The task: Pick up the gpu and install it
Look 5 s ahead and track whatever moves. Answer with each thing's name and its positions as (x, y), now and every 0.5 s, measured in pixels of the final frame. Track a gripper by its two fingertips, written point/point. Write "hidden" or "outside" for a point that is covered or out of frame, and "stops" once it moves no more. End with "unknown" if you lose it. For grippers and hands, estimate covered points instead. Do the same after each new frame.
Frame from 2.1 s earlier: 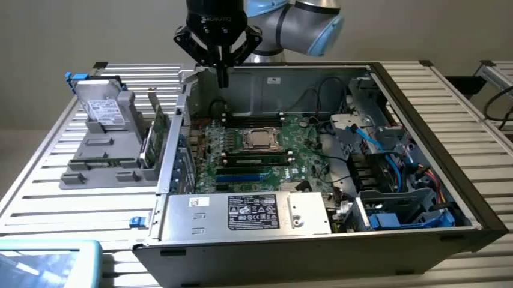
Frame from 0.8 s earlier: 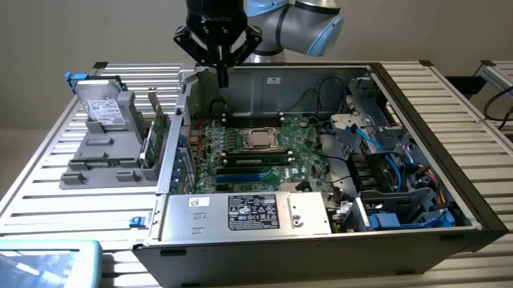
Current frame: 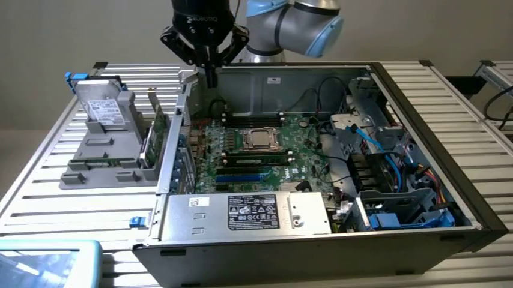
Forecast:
gripper: (210, 83)/(209, 83) (201, 83)/(200, 83) (191, 83)/(190, 83) (185, 84)/(184, 84) (174, 84)/(173, 84) (163, 85)/(162, 85) (153, 86)/(152, 86) (144, 86)/(142, 86) (138, 85)/(136, 85) stops

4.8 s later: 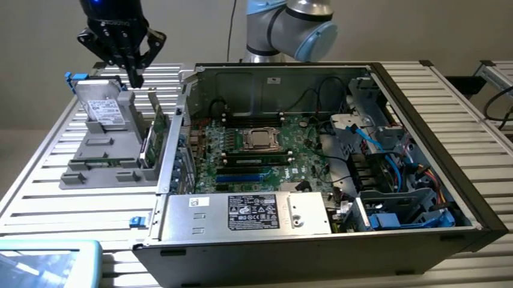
gripper: (138, 83)/(137, 83) (136, 83)/(135, 83) (136, 83)/(135, 83) (135, 83)/(134, 83) (135, 83)/(134, 83) (139, 84)/(130, 83) (143, 84)/(124, 83) (142, 85)/(122, 84) (137, 88)/(118, 87) (133, 90)/(113, 89) (133, 93)/(114, 93)

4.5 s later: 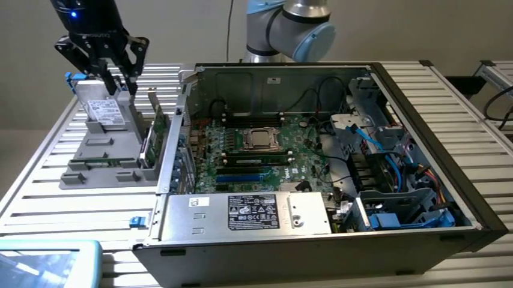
gripper: (133, 90)/(113, 89) (133, 93)/(114, 93) (134, 98)/(116, 98) (136, 101)/(118, 102) (138, 105)/(120, 106) (140, 109)/(122, 109) (142, 112)/(123, 113) (145, 116)/(124, 116) (147, 119)/(126, 120) (149, 122)/(127, 123) (150, 124)/(128, 126)

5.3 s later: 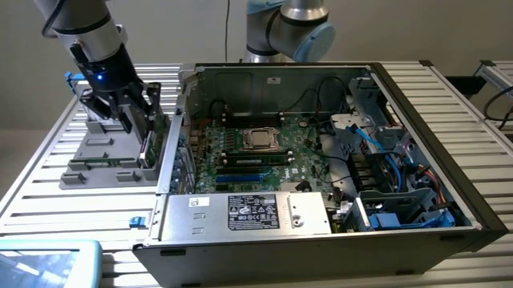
gripper: (151, 126)/(130, 128) (152, 129)/(132, 131) (154, 131)/(133, 133) (155, 132)/(135, 134) (157, 133)/(137, 134) (157, 134)/(137, 135) (157, 135)/(137, 136) stops

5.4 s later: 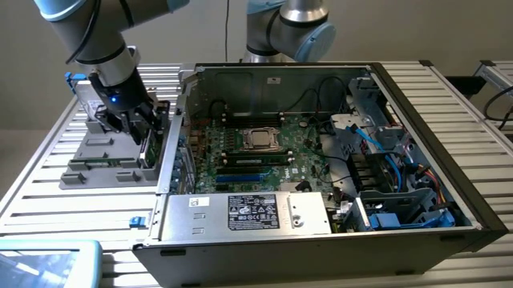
gripper: (159, 139)/(139, 140) (160, 138)/(140, 140) (160, 139)/(140, 140) (160, 140)/(141, 141) (160, 140)/(141, 141) (161, 140)/(141, 141) (160, 141)/(142, 141) (156, 141)/(147, 142) (156, 141)/(147, 142) (155, 138)/(146, 139) (152, 131)/(143, 131)

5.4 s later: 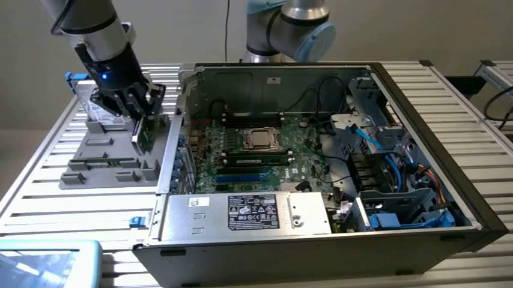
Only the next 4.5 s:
green graphics card: (147, 126) (143, 118) (139, 110) (136, 102) (135, 93) (139, 82) (145, 73) (158, 71) (171, 70) (183, 69)
gripper: (150, 125)/(141, 125) (147, 116)/(138, 117) (144, 107)/(134, 108) (140, 98)/(130, 98) (138, 88)/(128, 88) (141, 77)/(131, 78) (149, 67)/(139, 67) (162, 64)/(151, 65) (175, 64)/(164, 64) (189, 64)/(178, 65)

